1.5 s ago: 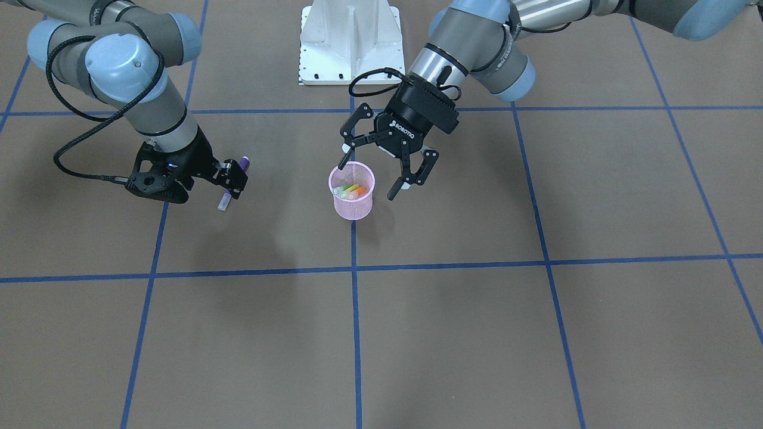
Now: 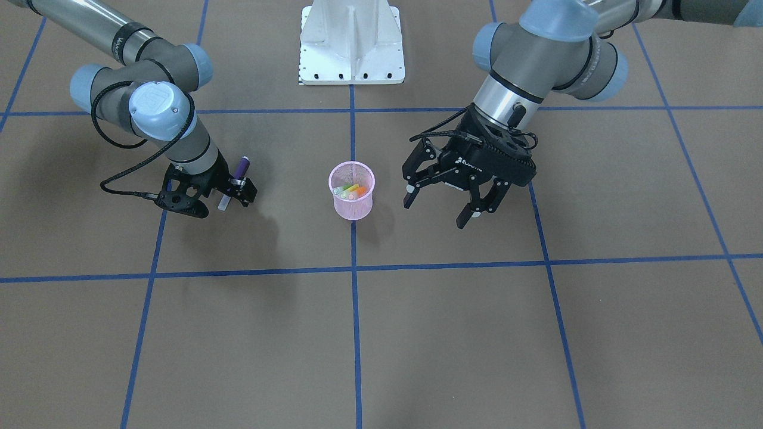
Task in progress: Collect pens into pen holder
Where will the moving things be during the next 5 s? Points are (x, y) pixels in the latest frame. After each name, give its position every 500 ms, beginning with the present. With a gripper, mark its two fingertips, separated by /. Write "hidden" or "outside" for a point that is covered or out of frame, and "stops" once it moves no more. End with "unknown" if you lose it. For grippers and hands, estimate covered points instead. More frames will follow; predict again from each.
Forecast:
purple pen: (235, 184) (235, 184) (235, 184) (235, 184) (236, 182) (238, 181) (240, 179) (267, 174) (300, 167) (324, 166) (341, 170)
robot's left gripper: (456, 226)/(407, 207) (457, 227)/(409, 209) (457, 228)/(410, 210) (457, 228)/(410, 210) (456, 228)/(410, 211) (455, 228)/(411, 211) (481, 232)/(433, 215) (522, 242)/(472, 227) (549, 250)/(499, 237) (556, 258)/(507, 246) (561, 263)/(513, 253)
robot's right gripper: (246, 204)/(211, 196) (245, 203)/(214, 196) (245, 201)/(217, 194) (244, 200)/(217, 193) (239, 199)/(223, 195) (235, 196)/(228, 194) (240, 193)/(232, 192) (266, 187)/(257, 187) (305, 174)/(296, 178) (335, 175)/(326, 180) (350, 178)/(342, 183)

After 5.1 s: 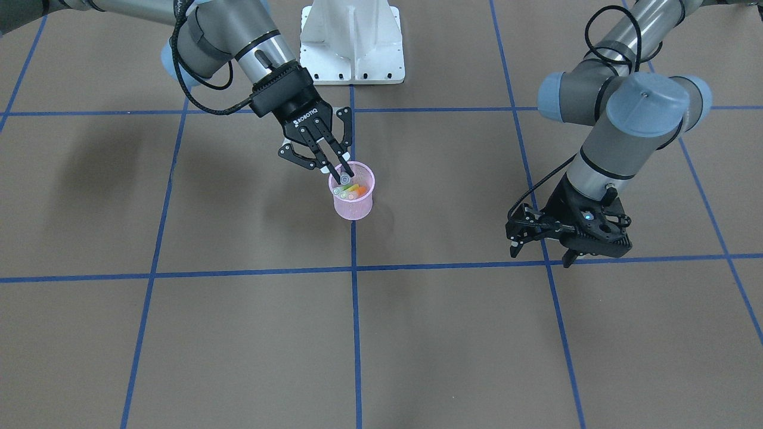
purple pen: (343, 170) (348, 173) (352, 175) (355, 179) (355, 189) (355, 197) stops
robot's left gripper: (562, 265)/(514, 255) (572, 272)/(523, 261) (575, 272)/(526, 261) (576, 274)/(527, 263) (576, 274)/(528, 264) (600, 277)/(550, 267) (702, 258)/(642, 249) outside/(748, 234) outside outside outside
robot's right gripper: (352, 177)/(343, 182) (359, 175)/(351, 180) (362, 178)/(354, 183) (364, 181)/(355, 185) (383, 172)/(351, 190) (386, 149)/(343, 176) (314, 155)/(262, 175) (166, 182)/(108, 186) (44, 200)/outside outside outside

